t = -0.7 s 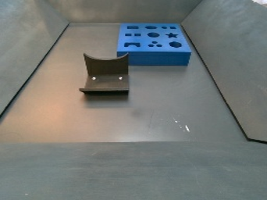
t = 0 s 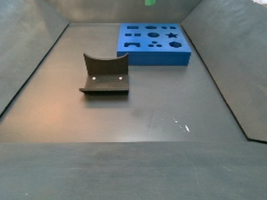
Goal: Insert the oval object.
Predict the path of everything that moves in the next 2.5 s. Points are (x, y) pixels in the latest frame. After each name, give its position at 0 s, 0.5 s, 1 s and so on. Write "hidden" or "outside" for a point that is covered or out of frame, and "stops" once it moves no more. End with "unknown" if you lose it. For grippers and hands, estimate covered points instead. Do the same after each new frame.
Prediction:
green oval peg: (150, 2) (151, 5) (151, 7) (151, 10) (151, 13) (151, 14)

